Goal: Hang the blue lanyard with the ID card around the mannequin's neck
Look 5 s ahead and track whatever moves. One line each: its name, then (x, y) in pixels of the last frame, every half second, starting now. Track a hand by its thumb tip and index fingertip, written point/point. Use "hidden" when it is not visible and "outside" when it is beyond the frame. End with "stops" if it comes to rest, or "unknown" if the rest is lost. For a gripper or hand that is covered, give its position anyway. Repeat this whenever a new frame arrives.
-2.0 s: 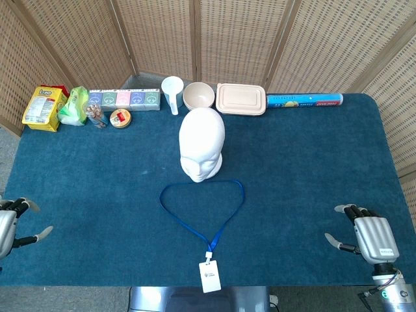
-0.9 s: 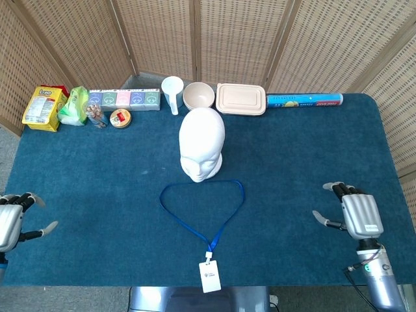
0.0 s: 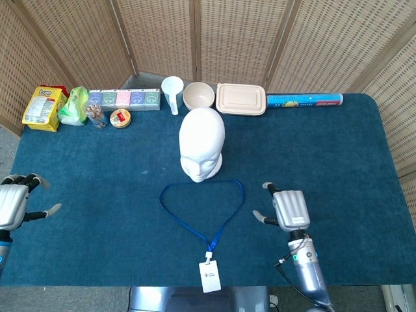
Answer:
left robot hand: (61, 205)/(49, 189) (64, 200)/(53, 183) (64, 198)/(53, 182) (65, 198)/(54, 182) (65, 199)/(53, 183) (64, 199)/(53, 183) (65, 200)/(54, 183) (66, 200)/(54, 183) (66, 200)/(55, 184) stops
right robot hand: (254, 211)/(263, 187) (240, 211)/(249, 188) (234, 207)/(244, 185) (234, 202)/(244, 182) (236, 199)/(246, 180) (239, 198)/(249, 180) (244, 197)/(254, 182) (242, 195)/(250, 182) (243, 192)/(250, 184) (246, 190)/(250, 186) (249, 191)/(250, 188)

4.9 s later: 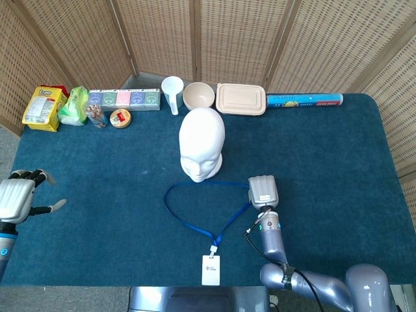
left robot hand: (66, 200)/(55, 184) (77, 203)/(66, 187) (106, 194)/(97, 177) (140, 194)/(133, 180) (155, 193)/(148, 185) (160, 193)/(153, 186) (165, 193)/(158, 187) (169, 194)/(163, 188) stops
right robot hand: (250, 190)/(251, 188) (246, 193)/(247, 190) (242, 197)/(242, 193) (240, 199)/(240, 195) (240, 200)/(240, 196) (242, 201)/(242, 197) (244, 201)/(244, 198) stops

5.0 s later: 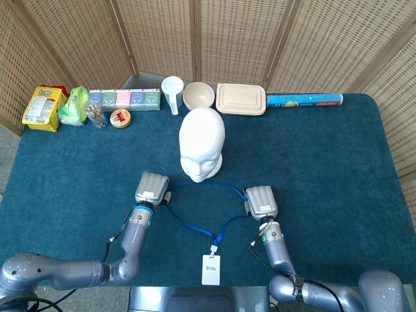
blue lanyard with ID card: (207, 231) (207, 231) (208, 232) (208, 233) (206, 231) (204, 228) (203, 203) (201, 169) (197, 154) (197, 150) (198, 146)
left robot hand: (170, 192)/(165, 189) (170, 193)/(166, 189) (168, 190)/(166, 189) (167, 188)/(165, 187) (164, 185)/(162, 184) (162, 179)/(161, 179) (159, 170)/(158, 169) (148, 145)/(147, 143) (141, 128)/(140, 126) (144, 117)/(142, 115) (147, 112)/(145, 111)
right robot hand: (246, 201)/(246, 198) (246, 201)/(246, 198) (247, 201)/(247, 199) (246, 202)/(246, 199) (242, 201)/(242, 198) (240, 196)/(240, 193) (242, 181)/(243, 177) (248, 156)/(249, 152) (245, 137)/(246, 134) (242, 125)/(244, 122) (242, 121)/(244, 118)

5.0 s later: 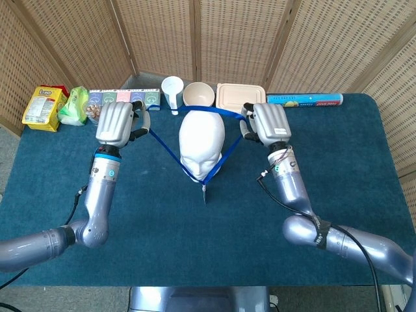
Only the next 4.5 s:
blue lanyard with ID card: (198, 146) (200, 146) (202, 152) (209, 164) (207, 171) stops
left robot hand: (147, 112)/(145, 111) (151, 112)/(149, 111) (158, 121)/(153, 121) (161, 125)/(154, 121) (157, 126)/(151, 116) (150, 131)/(144, 118) (128, 146)/(122, 132) (90, 180)/(83, 166) (54, 216)/(48, 202) (48, 237)/(42, 224)
right robot hand: (242, 121)/(244, 118) (238, 120)/(239, 116) (240, 121)/(241, 118) (244, 122)/(244, 119) (245, 123)/(246, 117) (252, 122)/(253, 113) (270, 124)/(271, 115) (303, 151)/(304, 143) (341, 192)/(343, 185) (359, 213)/(361, 205)

